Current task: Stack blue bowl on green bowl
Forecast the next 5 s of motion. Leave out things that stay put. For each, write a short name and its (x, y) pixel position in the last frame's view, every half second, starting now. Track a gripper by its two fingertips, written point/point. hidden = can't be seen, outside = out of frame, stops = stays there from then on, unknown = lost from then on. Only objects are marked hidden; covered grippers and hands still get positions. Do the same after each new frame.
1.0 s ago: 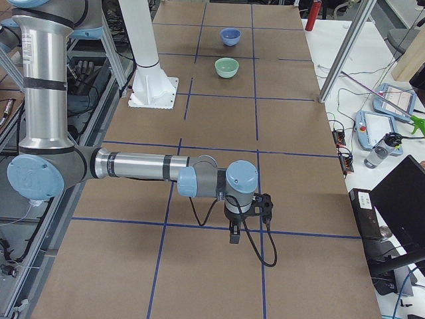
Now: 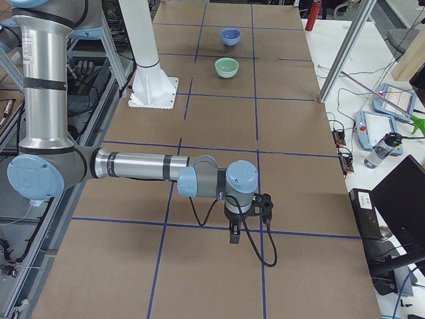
blue bowl: (230, 37) (230, 37) (230, 37) (230, 37) (230, 37) (230, 37) (231, 36) (231, 36) (233, 33) (230, 46) (227, 58)
left gripper: outside outside outside outside (243, 22)/(243, 20) (236, 29)/(236, 26) (234, 30)/(234, 27) (233, 29)/(233, 28) (233, 27)/(233, 26) (229, 39)/(229, 38) (224, 51)/(224, 50)

